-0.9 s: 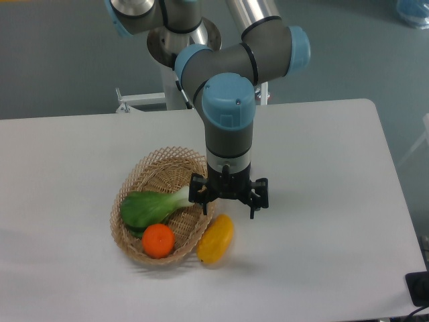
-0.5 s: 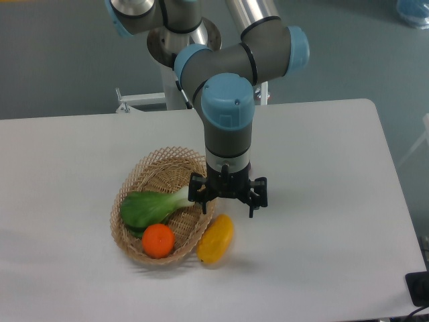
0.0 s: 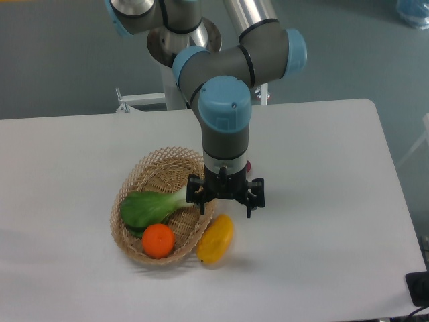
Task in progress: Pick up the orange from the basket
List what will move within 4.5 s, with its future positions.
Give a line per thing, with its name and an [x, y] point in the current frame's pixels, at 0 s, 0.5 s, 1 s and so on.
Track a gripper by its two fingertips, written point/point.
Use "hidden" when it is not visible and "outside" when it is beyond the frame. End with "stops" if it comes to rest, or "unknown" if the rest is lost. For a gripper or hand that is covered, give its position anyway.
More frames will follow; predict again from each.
orange: [158, 241] [158, 241] [158, 241] [158, 241] [158, 241] [158, 241] [158, 241] [158, 241] [163, 241] [204, 235]
gripper: [247, 213]/[205, 210] [223, 220]/[182, 219] [187, 228]/[148, 225] [175, 235]/[137, 230] [176, 239]/[139, 234] [176, 242]/[140, 237] [176, 242]/[144, 238] [174, 242]/[144, 238] [176, 242]/[145, 237] [225, 236]/[193, 231]

